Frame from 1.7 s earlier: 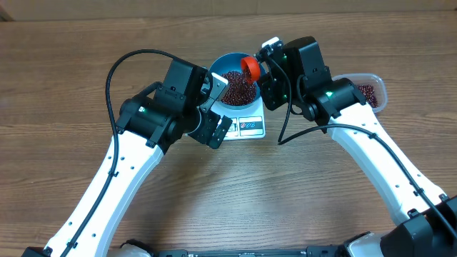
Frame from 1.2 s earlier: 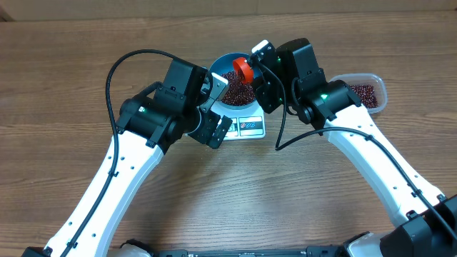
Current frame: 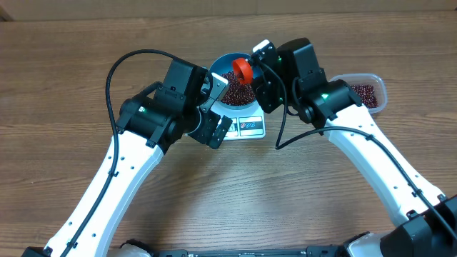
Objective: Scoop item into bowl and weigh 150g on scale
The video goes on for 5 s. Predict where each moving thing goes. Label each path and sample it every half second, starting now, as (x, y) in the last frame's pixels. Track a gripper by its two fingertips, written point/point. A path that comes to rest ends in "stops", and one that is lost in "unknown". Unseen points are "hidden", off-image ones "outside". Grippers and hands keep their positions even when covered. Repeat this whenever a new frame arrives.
orange measuring scoop: (244, 72) (288, 79) (332, 86) (376, 93) hidden hidden (297, 49) (274, 60) (251, 71) (247, 73) (247, 74)
robot's right gripper: (256, 83)/(256, 83) (288, 69)/(288, 69) (371, 80)/(371, 80) (380, 98)/(381, 98) (374, 95)/(374, 95) (365, 92)/(365, 92) (298, 61)/(298, 61) (268, 73)/(268, 73) (257, 80)/(257, 80) stops

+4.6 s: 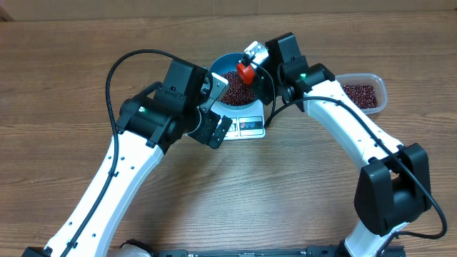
orange measuring scoop: (247, 74) (247, 74) (244, 78) (242, 81) (246, 75) (251, 64) (250, 69) (248, 70) stops
robot's right gripper: (257, 81)/(257, 81) (257, 83)/(257, 83) (252, 87)/(252, 87) (252, 87)/(252, 87) (258, 83)/(258, 83) (263, 72)/(263, 72) (260, 78)/(261, 78) stops

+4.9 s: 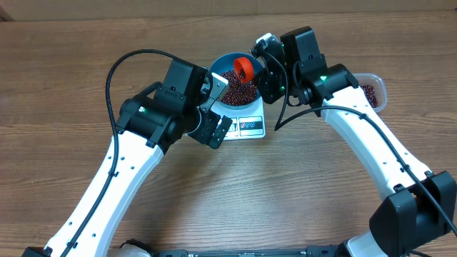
orange measuring scoop: (246, 71) (245, 72) (267, 68) (323, 57) (380, 80) hidden hidden hidden (260, 66) (241, 74) (242, 73)
robot's right gripper: (257, 79)/(257, 79) (258, 79)/(258, 79) (262, 75)/(262, 75) (338, 67)/(338, 67) (385, 88)/(385, 88) (374, 94)/(374, 94) (374, 96)/(374, 96) (339, 74)/(339, 74) (269, 74)/(269, 74) (256, 82)/(256, 82) (254, 80)/(254, 80)

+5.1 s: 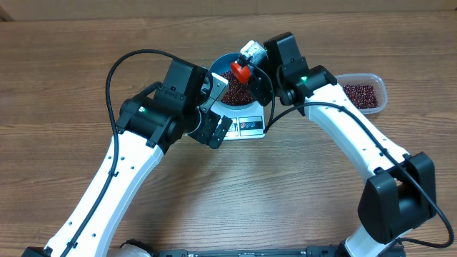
orange measuring scoop: (242, 73) (242, 76) (242, 80) (241, 83) (238, 86) (239, 84) (243, 79) (244, 75) stops
robot's right gripper: (253, 81)/(253, 81) (253, 84)/(253, 84) (254, 89)/(254, 89) (249, 93)/(249, 93) (245, 95)/(245, 95) (250, 89)/(250, 89) (258, 77)/(258, 77) (258, 77)/(258, 77) (257, 79)/(257, 79) (258, 81)/(258, 80) (258, 84)/(258, 84)

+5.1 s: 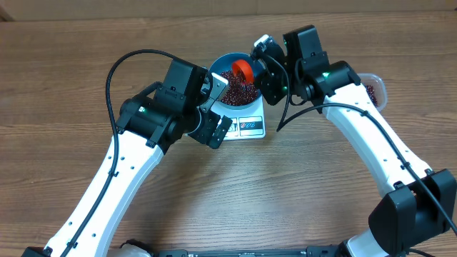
orange measuring scoop: (245, 72) (245, 72) (245, 73) (244, 74) (244, 76) (244, 75) (244, 75) (244, 78) (244, 80) stops
robot's right gripper: (257, 80)/(257, 80) (258, 80)/(258, 80) (257, 80)/(258, 80) (258, 80)/(258, 80) (257, 83)/(257, 83) (257, 82)/(257, 82) (257, 82)/(257, 82) (258, 85)/(258, 85) (256, 84)/(257, 84) (256, 84)/(256, 84) (257, 90)/(257, 90)

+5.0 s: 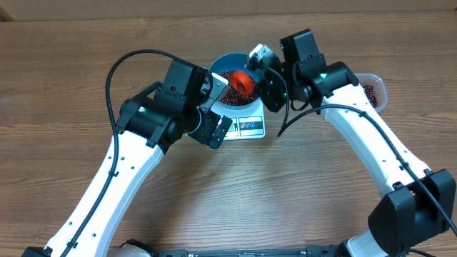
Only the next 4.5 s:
orange measuring scoop: (244, 83) (243, 78) (243, 78) (243, 78) (241, 79) (263, 67) (276, 60) (257, 69) (253, 67) (250, 69)
robot's right gripper: (257, 90)/(257, 90) (257, 85)/(257, 85) (257, 85)/(257, 85) (257, 85)/(257, 85) (256, 86)/(256, 86) (281, 73)/(281, 73) (323, 63)/(323, 63) (274, 77)/(274, 77) (267, 74)/(267, 74) (264, 77)/(264, 77)

